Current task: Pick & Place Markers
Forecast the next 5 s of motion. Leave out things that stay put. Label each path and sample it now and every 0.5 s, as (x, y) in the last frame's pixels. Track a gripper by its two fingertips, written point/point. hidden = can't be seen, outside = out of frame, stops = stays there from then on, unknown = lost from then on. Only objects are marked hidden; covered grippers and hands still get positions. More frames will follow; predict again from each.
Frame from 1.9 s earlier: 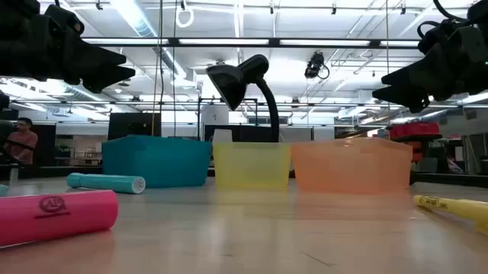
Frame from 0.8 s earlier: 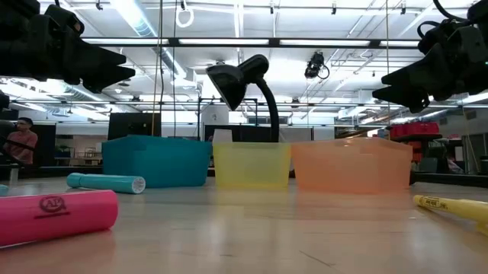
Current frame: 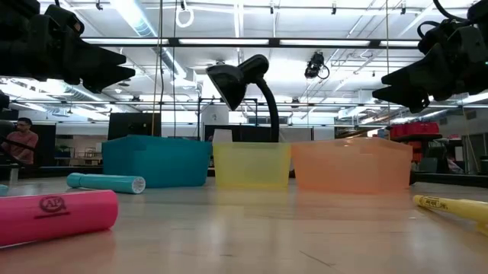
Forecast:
robot's right gripper: (380, 81)/(372, 94) (380, 81)/(372, 94) (380, 81)/(372, 94) (380, 77)/(371, 88) (376, 58)/(370, 76) (371, 46)/(378, 65) (355, 18)/(367, 43) (360, 6)/(380, 31) outside outside outside

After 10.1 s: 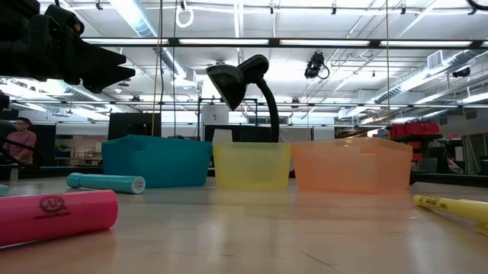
pink marker: hidden (471, 84) (459, 71) (450, 76) (415, 91) (375, 114) (351, 137) (345, 148) (343, 158) (345, 183) (345, 183)
robot's right gripper: outside outside outside outside (435, 106)/(435, 106) (391, 123)/(390, 123) (364, 141)/(364, 140) (360, 150)/(359, 150) (357, 150)/(351, 150) (357, 151)/(347, 149) (354, 145)/(344, 143)

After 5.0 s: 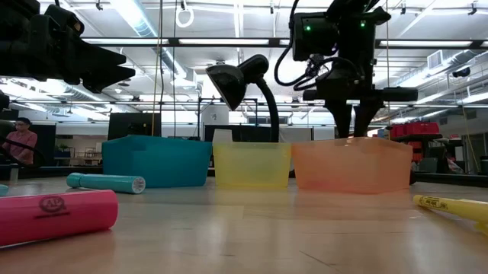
robot's right gripper: (354, 145)/(344, 143) (335, 115)/(328, 113) (329, 87)/(327, 89) (340, 75)/(343, 80) (348, 76)/(346, 82) (357, 79)/(349, 84) (363, 72)/(347, 78) (403, 63)/(377, 68) (424, 110)/(395, 111) (440, 156)/(410, 154) (447, 190)/(415, 186)

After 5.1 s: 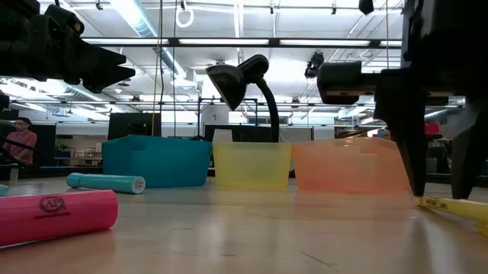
yellow marker: (460, 209) (466, 209) (463, 186) (441, 137) (413, 111) (384, 84) (345, 105) (336, 117) (342, 142) (348, 159) (348, 170)
robot's right gripper: (447, 198)/(415, 193) (446, 225)/(432, 223) (438, 218)/(436, 218) (429, 130)/(428, 130) (436, 87)/(436, 87) (395, 96)/(395, 96) (360, 110)/(360, 110) (350, 121)/(349, 121) (356, 142)/(356, 142) (361, 159)/(360, 159) (363, 168)/(360, 168)

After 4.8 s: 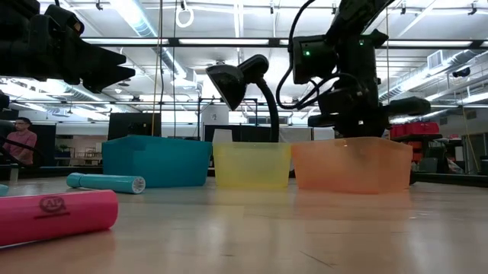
yellow marker: (348, 167) (348, 174) (348, 180) stops
robot's right gripper: (362, 168)/(361, 168) (367, 168)/(357, 168) (368, 164)/(354, 164) (357, 143)/(352, 144) (350, 131)/(360, 133) (369, 126)/(384, 129) (429, 113)/(444, 117) outside outside outside outside

